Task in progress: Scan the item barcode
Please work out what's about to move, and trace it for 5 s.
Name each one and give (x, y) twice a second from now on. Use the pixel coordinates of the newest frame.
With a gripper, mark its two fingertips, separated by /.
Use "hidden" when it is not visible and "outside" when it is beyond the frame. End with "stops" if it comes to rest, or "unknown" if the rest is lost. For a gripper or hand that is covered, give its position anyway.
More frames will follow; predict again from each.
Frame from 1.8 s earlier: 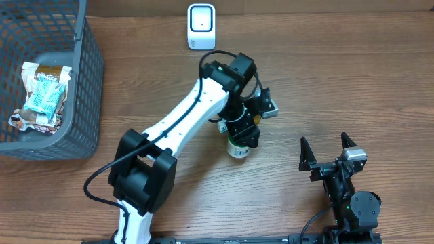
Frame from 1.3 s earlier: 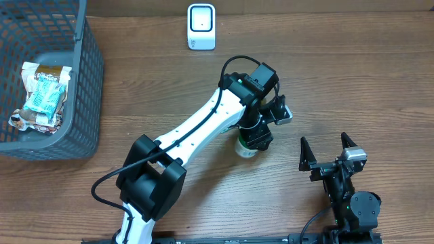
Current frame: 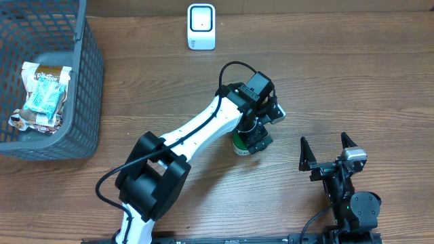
small teal tissue pack: hidden hidden (230, 121) (231, 122) (231, 122) (231, 122) (230, 118) (226, 99) (217, 113) (208, 145) (210, 154)
robot's left gripper: (248, 125)/(263, 148) (238, 100)/(255, 122) (219, 105)/(234, 118) (222, 117)/(230, 124) (213, 127)/(219, 132) (212, 120)/(225, 131) (222, 122)/(227, 126) (218, 115)/(219, 116) (211, 99)/(213, 100) (200, 115)/(221, 123) (210, 124)/(210, 124)

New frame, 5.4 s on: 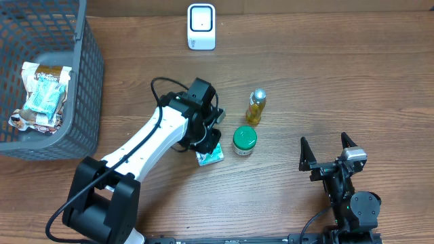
small teal tissue pack: (210, 154) (210, 151) (215, 143) (218, 138) stops
robot's left gripper: (209, 151)/(209, 151) (203, 161)/(204, 161) (206, 137)/(206, 137) (209, 132)/(210, 132) (215, 134)/(216, 134) (204, 139)/(204, 139) (207, 140)/(207, 140) (207, 141)/(207, 141) (141, 48)/(147, 46) (36, 20)/(61, 14) outside/(28, 46)

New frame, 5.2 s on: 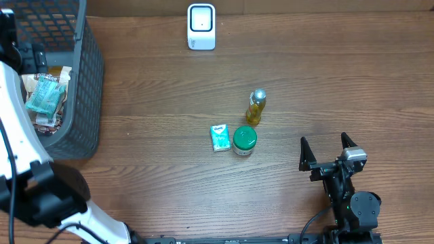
brown and cream snack bag: (42, 98) (42, 98) (42, 98) (42, 98) (42, 98) (42, 98) (42, 98) (28, 70) (27, 44) (72, 60) (138, 95)
long teal packet: (45, 96) (45, 96) (45, 96) (45, 96) (45, 96) (45, 96) (45, 96) (30, 68) (23, 37) (66, 56) (137, 94)
robot's left gripper: outside/(37, 63) (16, 95)/(53, 90) (30, 101)/(64, 97) (31, 101)/(65, 97) (26, 100)/(61, 97) (30, 105)/(65, 102) (43, 105)/(55, 104) (33, 92)/(45, 90) outside/(2, 27) (80, 71)/(91, 65) (144, 101)/(154, 97)

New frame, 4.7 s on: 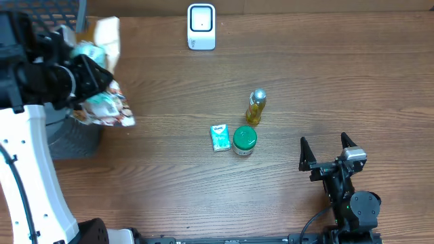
brown and cream snack bag: (99, 75) (164, 108) (191, 125) (188, 129) (186, 134) stops
long teal packet: (94, 75) (165, 106) (194, 126) (193, 129) stops
robot's left gripper: (102, 85)/(112, 80) (165, 114)/(174, 111) (189, 128)/(198, 126) (185, 136)/(196, 134) (175, 131)/(206, 127) (186, 122)/(196, 121) (182, 125)/(195, 123) (178, 126)/(195, 124) (142, 105)/(173, 92) stops

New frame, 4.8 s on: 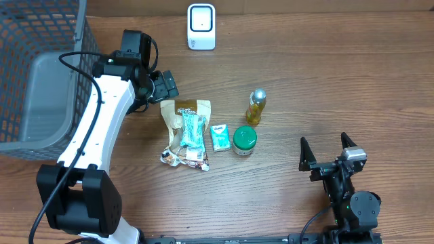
robot's right gripper: (304, 138)/(339, 133) (304, 138)/(339, 133) (301, 139)/(336, 133) (301, 139)/(336, 133) (300, 140)/(334, 134) (298, 140)/(332, 135) (301, 136)/(337, 129) (311, 130)/(350, 122) (340, 154)/(392, 142) (332, 142)/(380, 131) (300, 135)/(331, 125)

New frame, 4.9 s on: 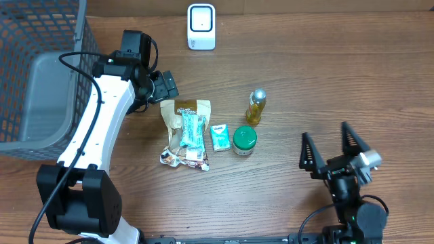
yellow bottle with silver cap: (256, 107) (256, 107) (256, 107) (256, 107) (256, 107) (256, 107) (256, 107) (256, 107) (256, 107) (256, 107) (264, 100)
robot's right gripper: (306, 133)/(340, 123) (298, 137)/(328, 127) (317, 116)/(352, 117) (287, 88)/(315, 96) (253, 98)/(282, 103) (245, 96)/(279, 100) (245, 98)/(276, 100) (245, 100)/(273, 102) (246, 102)/(270, 103) (250, 103)/(267, 104) (262, 93)/(275, 95)

